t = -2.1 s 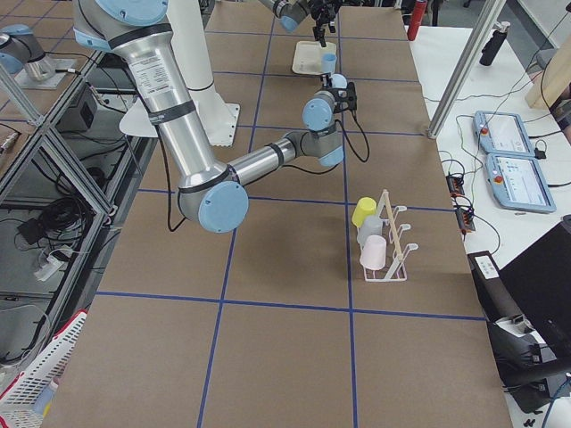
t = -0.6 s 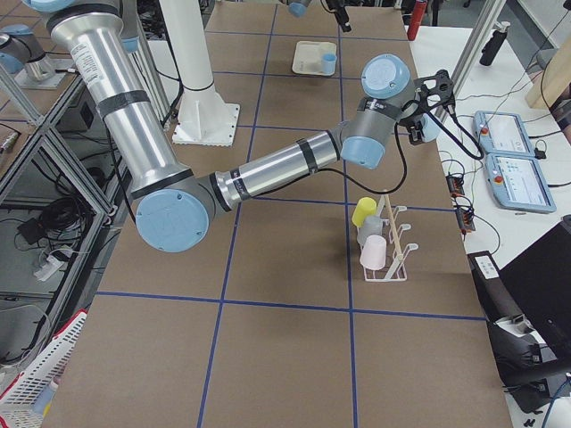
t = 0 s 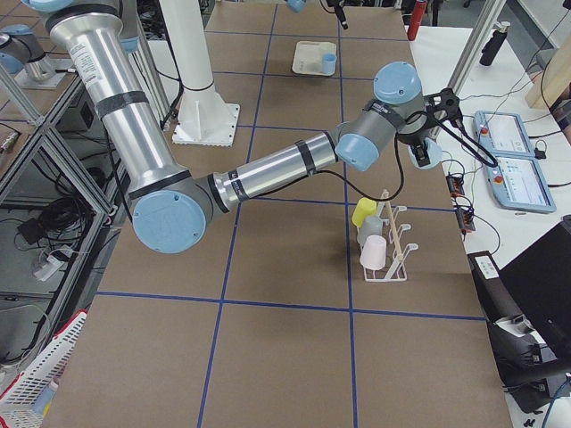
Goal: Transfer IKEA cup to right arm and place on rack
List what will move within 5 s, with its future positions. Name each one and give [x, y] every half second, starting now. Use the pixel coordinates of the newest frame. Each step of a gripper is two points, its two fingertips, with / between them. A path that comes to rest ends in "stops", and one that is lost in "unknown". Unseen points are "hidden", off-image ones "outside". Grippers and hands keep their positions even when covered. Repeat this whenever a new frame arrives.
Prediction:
pale blue cup: [427, 153] [410, 176] [398, 193] [400, 196] [401, 199] [402, 202] [403, 208] [403, 214] stops
robot's left gripper: [343, 23]/[345, 27] [344, 16]/[345, 22] [343, 15]/[344, 21] [343, 14]/[344, 21] [343, 14]/[344, 21] [343, 14]/[344, 20] [343, 14]/[344, 20] [340, 16]/[342, 22] [327, 16]/[330, 22] [323, 21]/[327, 28] [324, 35]/[327, 41]
robot's right gripper: [413, 147]/[420, 167] [394, 175]/[402, 192] [393, 184]/[402, 201] [398, 184]/[408, 200] [398, 187]/[408, 203] [396, 191]/[405, 207] [394, 194]/[402, 209] [390, 188]/[402, 209] [393, 184]/[405, 206] [392, 178]/[404, 200] [388, 175]/[399, 197]

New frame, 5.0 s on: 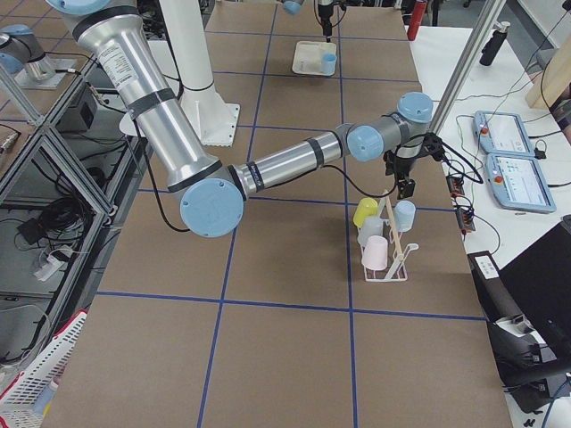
cream cup: [327, 52] [327, 48] [327, 43] [328, 38] [330, 30] [330, 25] [316, 38] [310, 41] [312, 33] [314, 24] [310, 23]
robot's left gripper: [324, 34]/[327, 41] [320, 43]/[322, 48] [320, 46]/[320, 46] [327, 27]/[328, 28] [332, 14]/[332, 14] [325, 22]/[326, 22] [311, 39]/[311, 39] [307, 42]/[308, 41] [310, 33]/[311, 33] [307, 27]/[308, 27] [302, 24]/[302, 24]
robot's right gripper: [388, 175]/[399, 197] [387, 175]/[398, 197] [387, 175]/[398, 197] [386, 174]/[397, 196] [377, 157]/[386, 178] [359, 123]/[363, 145] [347, 88]/[346, 112] [326, 57]/[325, 83] [310, 38]/[309, 65] [300, 25]/[300, 51] [297, 18]/[297, 44]

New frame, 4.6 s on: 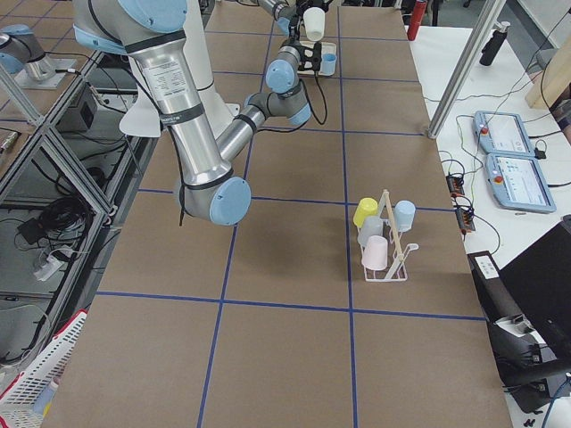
cream cup: [314, 23] [309, 23] [305, 22] [304, 21] [302, 21] [302, 21] [302, 21] [306, 25] [314, 36] [326, 51] [356, 82]
robot's left gripper: [307, 27]/[307, 26] [301, 24]/[302, 24] [295, 25]/[296, 25] [293, 25]/[294, 24] [293, 24]/[293, 23] [293, 23]/[293, 23] [293, 24]/[294, 24] [285, 27]/[301, 18] [291, 27]/[310, 15] [307, 32]/[321, 20] [329, 30]/[340, 22]
robot's right gripper: [299, 24]/[298, 50] [298, 17]/[297, 44] [299, 17]/[300, 43] [301, 13]/[301, 38] [302, 13]/[302, 36] [302, 14]/[302, 36] [303, 15]/[303, 34] [302, 15]/[303, 33] [305, 17]/[305, 36] [328, 51]/[329, 70] [359, 76]/[361, 96]

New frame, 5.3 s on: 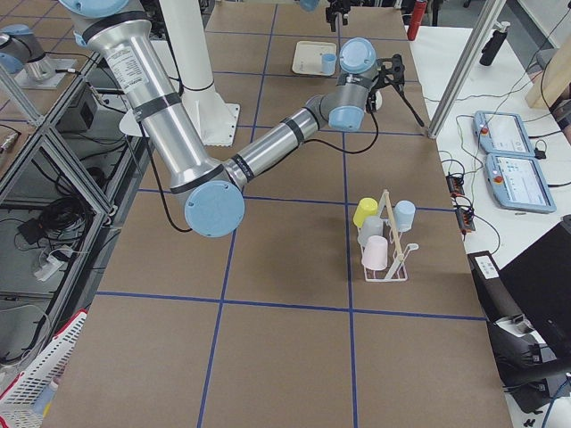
cream cup: [371, 98] [389, 130] [407, 160] [415, 180] [417, 201] [417, 219] [415, 220] [412, 222] [409, 224] [409, 229] [407, 232]
robot's left gripper: [334, 31]/[345, 26] [341, 32]/[350, 31] [340, 30]/[349, 30] [340, 30]/[348, 31] [339, 30]/[348, 31] [339, 30]/[348, 31] [339, 29]/[348, 30] [338, 29]/[347, 30] [333, 33]/[342, 36] [329, 35]/[336, 41] [323, 39]/[329, 47]
robot's right gripper: [372, 90]/[375, 109] [390, 122]/[396, 140] [408, 145]/[415, 162] [419, 175]/[427, 192] [420, 202]/[428, 220] [419, 205]/[427, 223] [417, 206]/[424, 224] [413, 208]/[421, 225] [411, 210]/[419, 227] [410, 210]/[418, 227] [411, 202]/[422, 225]

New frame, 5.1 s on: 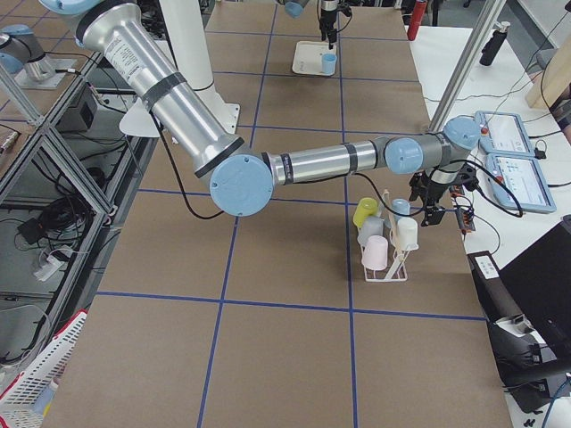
blue cup: [328, 63] [328, 64] [328, 64] [331, 56] [335, 49] [332, 46] [320, 42] [312, 35] [309, 24] [305, 19] [300, 22]
robot's left gripper: [322, 42]/[328, 50] [321, 48]/[327, 58] [322, 56]/[325, 59] [326, 52]/[326, 53] [332, 43]/[332, 43] [328, 43]/[329, 43] [314, 44]/[314, 44] [306, 36]/[306, 35] [301, 24]/[302, 23] [296, 22]/[297, 22] [291, 26]/[292, 26]
robot's right gripper: [412, 198]/[424, 221] [416, 172]/[426, 196] [403, 149]/[410, 173] [362, 120]/[363, 143] [338, 95]/[336, 118] [328, 71]/[323, 96] [316, 56]/[312, 82] [304, 38]/[301, 63] [297, 27]/[296, 52] [294, 20]/[293, 43] [297, 19]/[296, 42]

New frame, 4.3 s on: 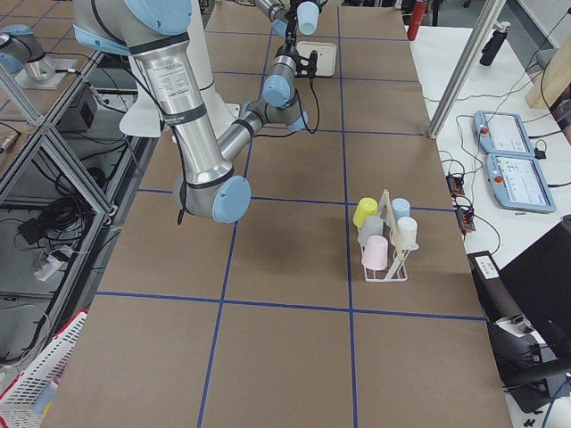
blue cup: [307, 18] [303, 20] [298, 23] [295, 25] [298, 28] [300, 30] [330, 65] [364, 106] [391, 147] [406, 192] [418, 227]
robot's left gripper: [299, 22]/[300, 21] [293, 25]/[294, 25] [288, 28]/[289, 28] [286, 30]/[286, 29] [284, 31]/[288, 28] [292, 26]/[309, 12] [310, 30]/[323, 17] [332, 27]/[341, 18] [345, 22]/[350, 22] [345, 19]/[348, 24] [343, 16]/[345, 24]
robot's right gripper: [295, 23]/[294, 47] [296, 19]/[294, 42] [298, 20]/[296, 42] [297, 19]/[296, 39] [296, 20]/[295, 38] [299, 23]/[298, 40] [329, 61]/[330, 80] [362, 93]/[365, 112] [389, 129]/[396, 148] [406, 178]/[416, 197] [419, 216]/[430, 235]

